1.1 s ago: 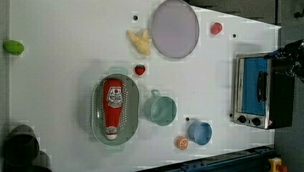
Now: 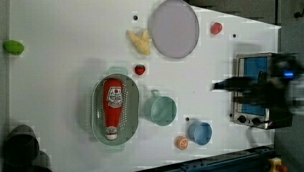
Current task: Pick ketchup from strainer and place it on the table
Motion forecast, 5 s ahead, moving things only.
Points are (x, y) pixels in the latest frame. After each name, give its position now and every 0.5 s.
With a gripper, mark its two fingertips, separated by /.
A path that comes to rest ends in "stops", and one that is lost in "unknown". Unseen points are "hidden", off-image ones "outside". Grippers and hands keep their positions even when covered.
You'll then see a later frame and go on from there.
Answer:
red ketchup bottle: (113, 106) (113, 106) (113, 106) (114, 106) (113, 106) (111, 106) (117, 119) (139, 121) (182, 98) (226, 76) (240, 77)
green oval strainer: (115, 110) (115, 110) (116, 110) (117, 110) (117, 109) (115, 109) (114, 115) stops
black robot gripper: (212, 86)/(213, 88) (145, 112)/(148, 115) (112, 120)/(116, 122) (111, 115)/(117, 115) (108, 109)/(116, 109) (105, 104)/(112, 104) (110, 115)/(115, 115) (132, 116)/(136, 116) (176, 93)/(179, 94) (221, 69)/(222, 71) (237, 70)/(238, 72)

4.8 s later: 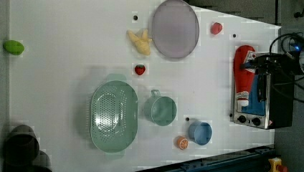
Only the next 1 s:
red ketchup bottle: (245, 73) (234, 82) (208, 87)
black robot gripper: (241, 66)/(241, 68) (232, 75)/(232, 78) (206, 82)/(207, 84)

